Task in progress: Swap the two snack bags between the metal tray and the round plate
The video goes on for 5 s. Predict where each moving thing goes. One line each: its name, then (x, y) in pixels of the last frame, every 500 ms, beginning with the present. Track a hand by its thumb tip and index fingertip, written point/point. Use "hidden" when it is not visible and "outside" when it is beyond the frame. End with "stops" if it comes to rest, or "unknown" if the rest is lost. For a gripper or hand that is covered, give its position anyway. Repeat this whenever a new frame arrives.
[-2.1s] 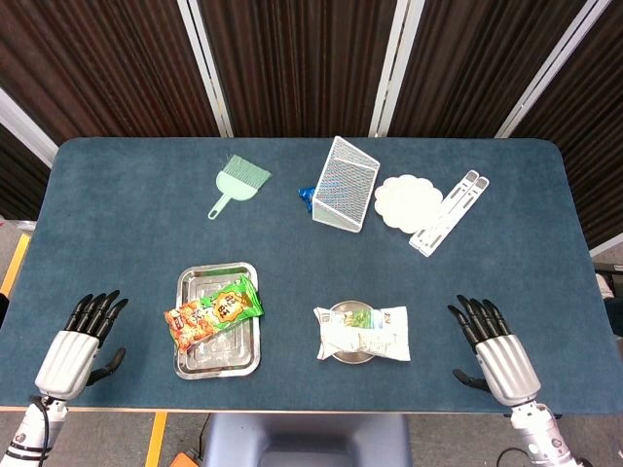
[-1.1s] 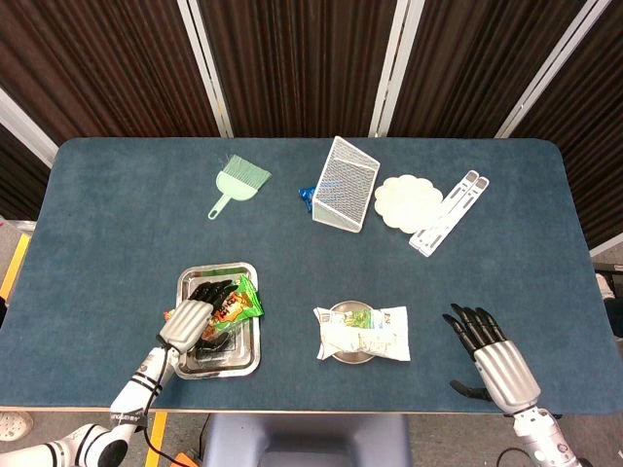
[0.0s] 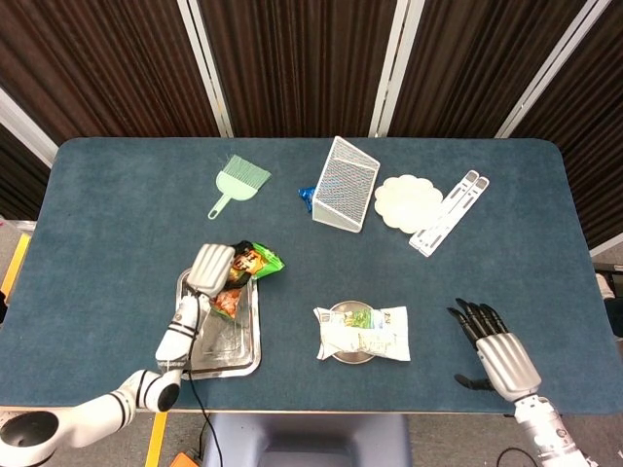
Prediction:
green and orange snack bag: (242, 274) (310, 248) (323, 258) stops
white snack bag: (362, 333) (362, 333) (362, 333) (362, 333) (362, 332) (361, 331) (359, 334) (339, 343) (301, 365) stops
left robot hand: (245, 280)/(252, 252) (311, 252)/(320, 224) (329, 257)/(345, 216) (281, 276)/(295, 230) (170, 327)/(173, 276) (128, 339)/(126, 288) (120, 336)/(117, 285) (116, 333)/(111, 283) (107, 331)/(101, 280) stops
right robot hand: (455, 376)/(448, 308) (454, 372)/(445, 306) (451, 374)/(441, 308) (423, 379)/(409, 313) (380, 364)/(364, 303) (356, 352)/(348, 308) (354, 344)/(349, 310) (334, 352)/(325, 315) (298, 359)/(281, 323) (326, 293)/(309, 261) (312, 268)/(300, 231)

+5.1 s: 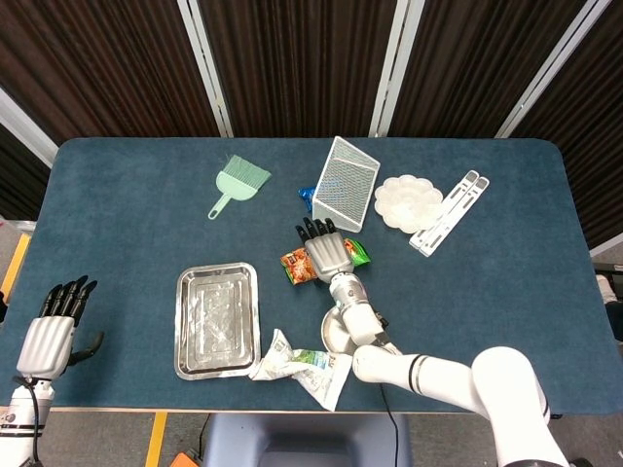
green and orange snack bag: (325, 260) (334, 261) (350, 279) (361, 313) (358, 328) stops
white snack bag: (305, 367) (305, 367) (305, 367) (305, 367) (305, 367) (305, 367) (305, 367) (305, 367) (305, 367) (295, 373) (260, 343)
left robot hand: (102, 333)/(97, 281) (102, 333)/(96, 282) (105, 335)/(101, 284) (110, 337)/(106, 285) (111, 337)/(108, 286) (128, 350)/(130, 299) (186, 378)/(199, 327) (252, 391)/(276, 343) (291, 389)/(317, 347) (297, 380)/(308, 354) (263, 348)/(271, 326)
right robot hand: (308, 265)/(297, 227) (319, 272)/(308, 233) (334, 285)/(325, 252) (346, 321)/(328, 279) (348, 334)/(323, 275) (385, 339)/(372, 274) (447, 360)/(447, 291) (462, 370)/(462, 298) (463, 370)/(461, 298) stops

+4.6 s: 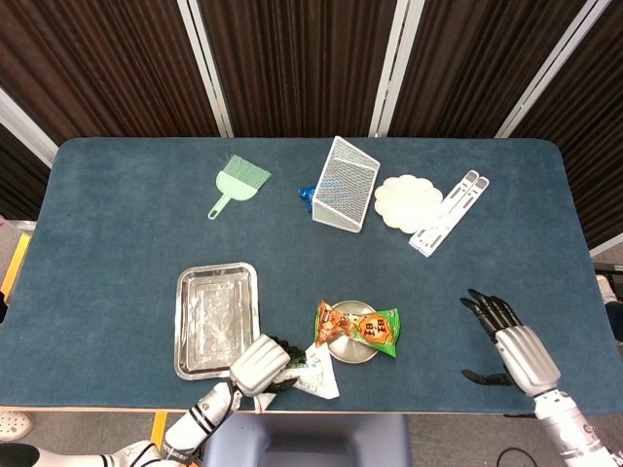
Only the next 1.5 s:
white snack bag: (293, 375) (252, 336) (207, 308) (207, 308)
left robot hand: (297, 379)/(306, 356) (255, 341)/(263, 319) (201, 315)/(211, 276) (178, 341)/(190, 292)
right robot hand: (462, 372)/(460, 299) (460, 373)/(458, 302) (451, 377)/(446, 308) (457, 376)/(452, 307)

